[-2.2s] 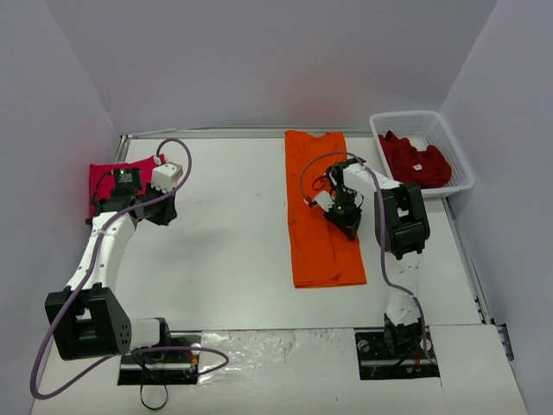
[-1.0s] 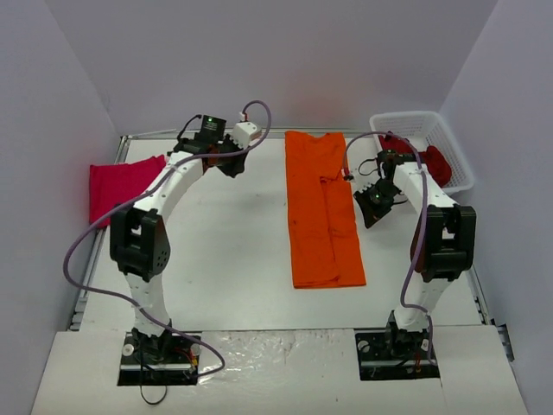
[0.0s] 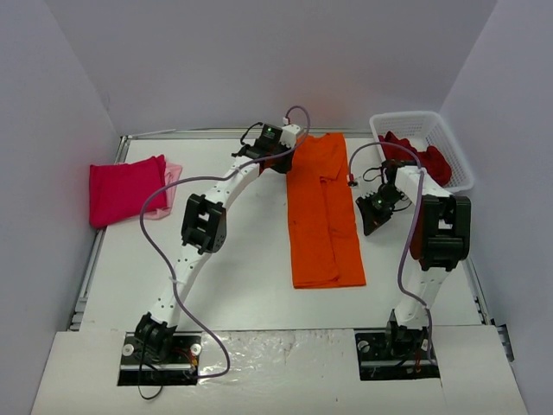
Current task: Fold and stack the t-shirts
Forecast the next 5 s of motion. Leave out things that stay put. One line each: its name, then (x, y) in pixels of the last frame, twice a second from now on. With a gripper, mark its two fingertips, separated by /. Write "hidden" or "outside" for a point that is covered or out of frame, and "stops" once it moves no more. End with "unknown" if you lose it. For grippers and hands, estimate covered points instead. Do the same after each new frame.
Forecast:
orange t-shirt: (322, 210) (322, 210) (321, 210) (318, 209) (308, 207) (298, 204) (293, 203) (289, 200) stops
robot's left gripper: (293, 166)/(293, 166) (296, 172)/(296, 172) (293, 170)/(293, 170) (290, 169)/(290, 169) (283, 168)/(283, 168) (267, 165)/(267, 165) (258, 165)/(258, 165) (255, 163)/(255, 163) (257, 158)/(258, 158) (254, 158)/(259, 160) (229, 129)/(244, 137)
robot's right gripper: (365, 235)/(365, 235) (364, 237)/(364, 237) (363, 238)/(363, 238) (361, 240)/(361, 240) (361, 241)/(361, 241) (361, 240)/(361, 240) (358, 242)/(358, 242) (357, 243)/(357, 243) (357, 245)/(357, 245) (354, 248)/(354, 248) (357, 234)/(357, 234)

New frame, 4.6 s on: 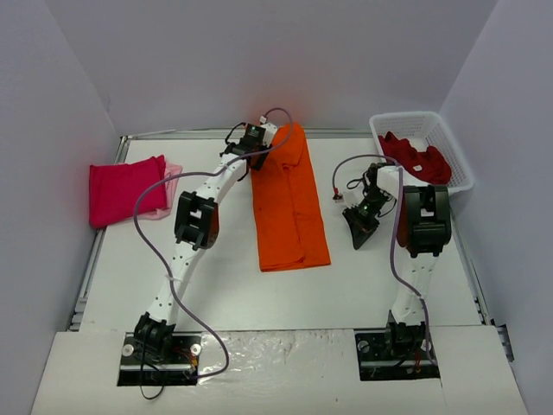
robot's left gripper: (250, 158)/(256, 161) (227, 130)/(243, 140) (244, 230)/(249, 245) (256, 246)/(259, 261) (266, 260)/(267, 272) (266, 260)/(267, 270) (263, 263)/(264, 268) (256, 263)/(256, 263) stops
robot's right gripper: (354, 248)/(354, 248) (359, 230)/(360, 230) (369, 220)/(386, 213) (367, 227)/(381, 222) (369, 227)/(382, 223) (369, 227)/(382, 224) (369, 227)/(382, 224) (369, 227)/(380, 223) (355, 231)/(363, 216) (335, 247)/(338, 226) (322, 265)/(321, 248)

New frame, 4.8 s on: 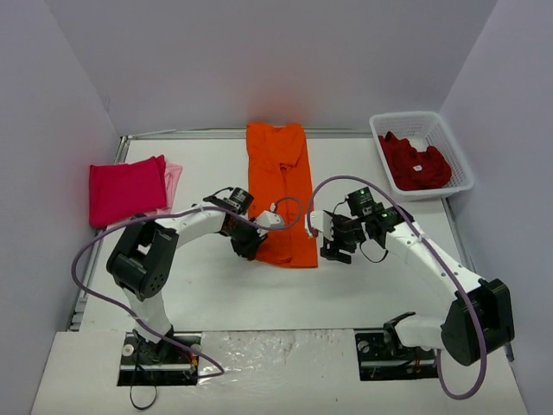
orange t-shirt: (280, 196) (280, 196) (279, 195) (279, 195) (279, 195) (279, 195) (279, 197) (279, 201) (279, 207) stops
robot's left gripper: (254, 258)/(254, 258) (251, 260)/(251, 260) (251, 262)/(251, 262) (251, 262)/(251, 262) (250, 261)/(250, 261) (250, 262)/(250, 262) (250, 264)/(250, 264) (250, 270)/(250, 270) (248, 276)/(248, 276) (248, 282)/(248, 282) (249, 274)/(249, 274)
robot's right gripper: (327, 258)/(327, 238) (318, 271)/(315, 255) (313, 278)/(309, 264) (310, 273)/(308, 261) (306, 265)/(305, 259) (309, 265)/(309, 265) (311, 269)/(311, 269) (311, 272)/(311, 272) (312, 275)/(312, 275) (313, 277)/(313, 277) (311, 269)/(311, 269)

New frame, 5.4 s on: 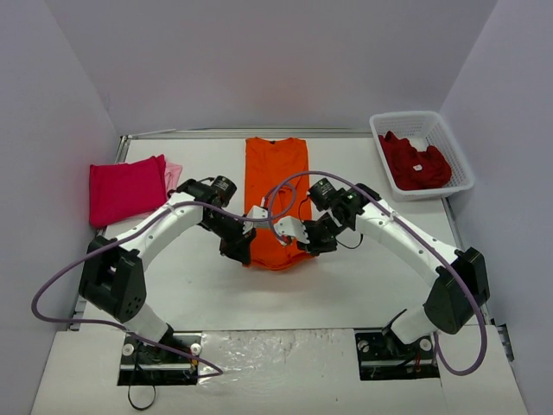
orange t-shirt: (277, 204) (278, 200) (278, 198) (278, 195) (277, 193) stops
robot's left gripper: (250, 264)/(250, 264) (251, 247)/(251, 247) (250, 227)/(250, 227) (250, 217)/(250, 217) (251, 203)/(251, 203) (249, 199)/(249, 199) (251, 196)/(251, 196) (251, 192)/(252, 193) (251, 182)/(253, 187) (243, 221)/(245, 227) (249, 232)/(250, 239)
robot's right gripper: (311, 256)/(311, 256) (311, 241)/(311, 241) (309, 223)/(309, 223) (309, 211)/(309, 211) (307, 199)/(307, 199) (305, 195)/(305, 195) (305, 193)/(305, 193) (304, 193)/(304, 189) (304, 189)/(304, 182) (315, 210)/(316, 199) (330, 235)/(332, 227)

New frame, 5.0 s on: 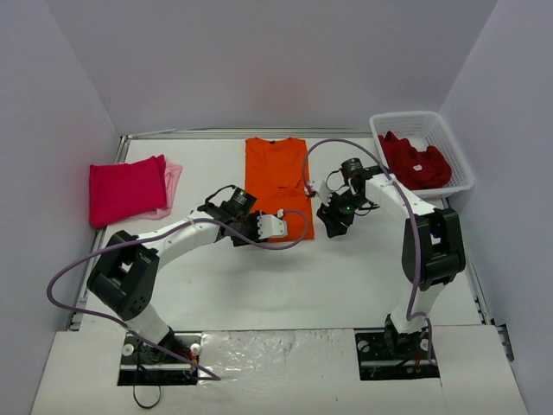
robot's left gripper: (249, 233)/(250, 240) (247, 233)/(248, 240) (248, 237)/(248, 243) (248, 240)/(248, 241) (244, 241)/(244, 242) (244, 246)/(244, 246) stops
robot's right gripper: (328, 236)/(331, 228) (333, 234)/(335, 227) (333, 235)/(335, 228) (333, 235)/(336, 228) (332, 229)/(334, 221) (319, 247)/(319, 237) (312, 242)/(312, 232) (303, 253)/(302, 245) (303, 256)/(302, 248) (304, 253)/(304, 245) (305, 248)/(304, 241)

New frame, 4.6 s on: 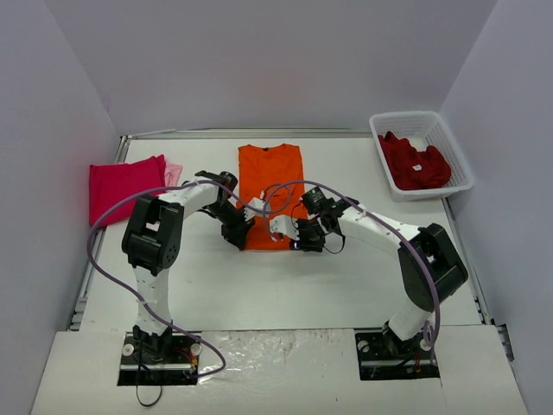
orange t-shirt: (271, 198) (271, 198) (271, 198) (271, 198) (271, 198) (271, 203) (273, 213) (276, 224) (277, 233) stops
robot's left gripper: (245, 250)/(245, 250) (244, 251)/(244, 251) (244, 251)/(244, 251) (244, 251)/(244, 251) (244, 251)/(244, 251) (241, 256)/(241, 256) (240, 262)/(240, 262) (240, 274)/(240, 274) (240, 282)/(240, 282) (240, 269)/(240, 269) (240, 251)/(240, 251)
robot's right gripper: (304, 251)/(303, 243) (306, 249)/(305, 241) (306, 249)/(305, 241) (305, 246)/(305, 244) (305, 245)/(305, 245) (308, 247)/(308, 247) (313, 255)/(313, 255) (319, 267)/(319, 267) (321, 273)/(321, 273) (320, 262)/(320, 262) (319, 249)/(319, 249)

